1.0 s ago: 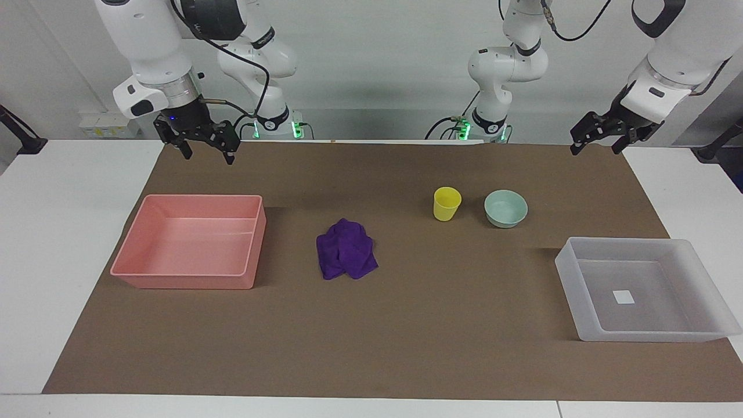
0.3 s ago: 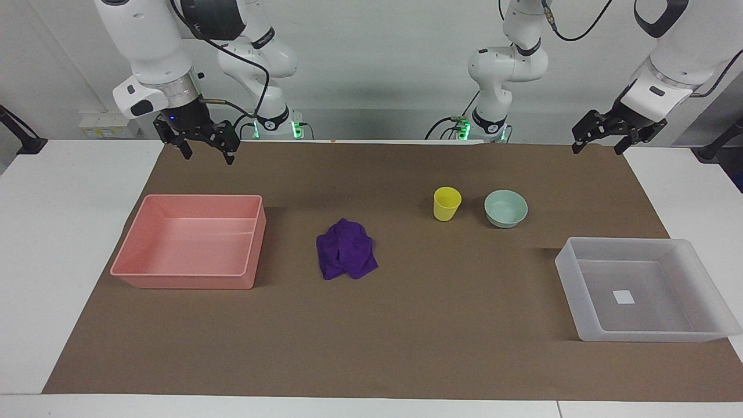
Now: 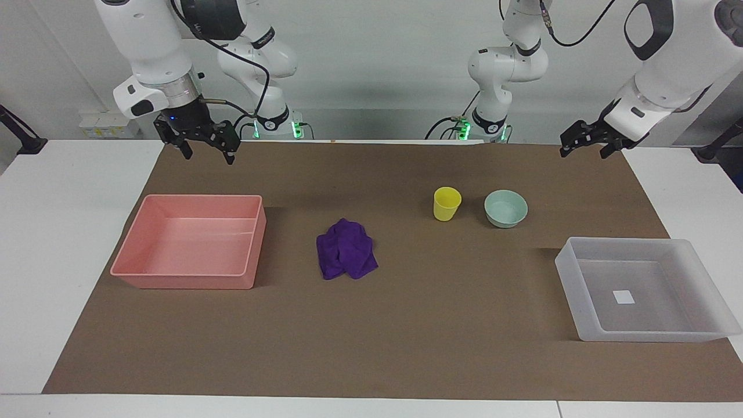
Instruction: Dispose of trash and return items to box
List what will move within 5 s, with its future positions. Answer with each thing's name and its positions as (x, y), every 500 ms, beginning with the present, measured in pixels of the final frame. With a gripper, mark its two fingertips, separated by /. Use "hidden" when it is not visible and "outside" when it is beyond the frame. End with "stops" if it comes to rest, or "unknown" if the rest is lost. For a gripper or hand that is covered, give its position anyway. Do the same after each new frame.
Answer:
purple cloth: (346, 250) (346, 250) (346, 250) (346, 250) (346, 250) (346, 251) (339, 253) (314, 246) (272, 219) (223, 209) (201, 216)
pale green bowl: (505, 209) (505, 209) (505, 209) (507, 207) (531, 199) (604, 195) (661, 235) (659, 270) (621, 288) stops
robot's left gripper: (564, 154)/(602, 155) (527, 191)/(558, 192) (507, 202)/(536, 203) (515, 207)/(520, 207) (541, 194)/(542, 194) (621, 185)/(623, 184) (675, 226)/(676, 226) (673, 262)/(674, 262) (636, 282)/(637, 282) (638, 281)/(655, 277) (586, 210)/(622, 210)
robot's right gripper: (191, 156)/(230, 161) (201, 160)/(240, 164) (240, 188)/(279, 188) (280, 214)/(316, 211) (317, 242)/(349, 237) (330, 249)/(356, 245) (335, 247)/(337, 247) (311, 234)/(313, 234) (266, 203)/(268, 203) (204, 192)/(206, 192) (194, 198)/(196, 199)

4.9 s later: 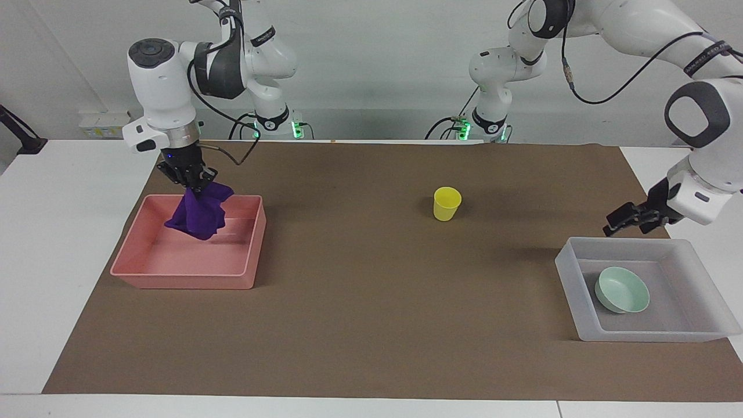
purple cloth: (200, 211) (203, 227) (206, 239) stops
yellow cup: (447, 203) (447, 203) (447, 203) (447, 203) (463, 201) (575, 208) (622, 260) (631, 277) (626, 280) stops
robot's left gripper: (610, 234)/(643, 232) (504, 185)/(539, 189) (450, 196)/(480, 203) (450, 206)/(463, 209) (469, 205)/(470, 205) (590, 209)/(592, 209) (642, 262)/(643, 262) (639, 276)/(640, 275) (643, 280)/(661, 273) (645, 223)/(678, 215) (581, 164)/(622, 164)
robot's right gripper: (194, 195)/(196, 196) (187, 202)/(199, 206) (176, 192)/(210, 201) (193, 174)/(232, 180) (191, 164)/(231, 170) stops

